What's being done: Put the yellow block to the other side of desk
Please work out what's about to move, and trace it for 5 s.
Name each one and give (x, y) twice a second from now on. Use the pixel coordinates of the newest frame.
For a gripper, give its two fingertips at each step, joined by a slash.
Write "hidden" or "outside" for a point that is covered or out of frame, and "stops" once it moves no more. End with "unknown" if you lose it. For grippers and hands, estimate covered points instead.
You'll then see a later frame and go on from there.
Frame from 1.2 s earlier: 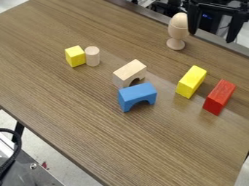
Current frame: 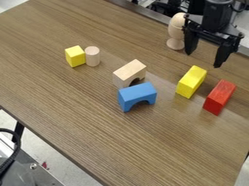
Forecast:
long yellow rectangular block: (191, 82) (191, 82) (191, 82) (191, 82) (189, 81) (196, 72) (212, 67) (227, 76) (228, 80) (225, 83) (225, 83)
black robot gripper: (188, 54)/(216, 68) (179, 58)/(205, 72) (178, 61)/(204, 75) (176, 71)/(201, 85) (175, 80)/(195, 91) (183, 76)/(203, 85) (198, 72)/(221, 82) (213, 79)/(235, 90) (213, 83)/(235, 94) (210, 87)/(232, 97) (207, 86)/(235, 98)

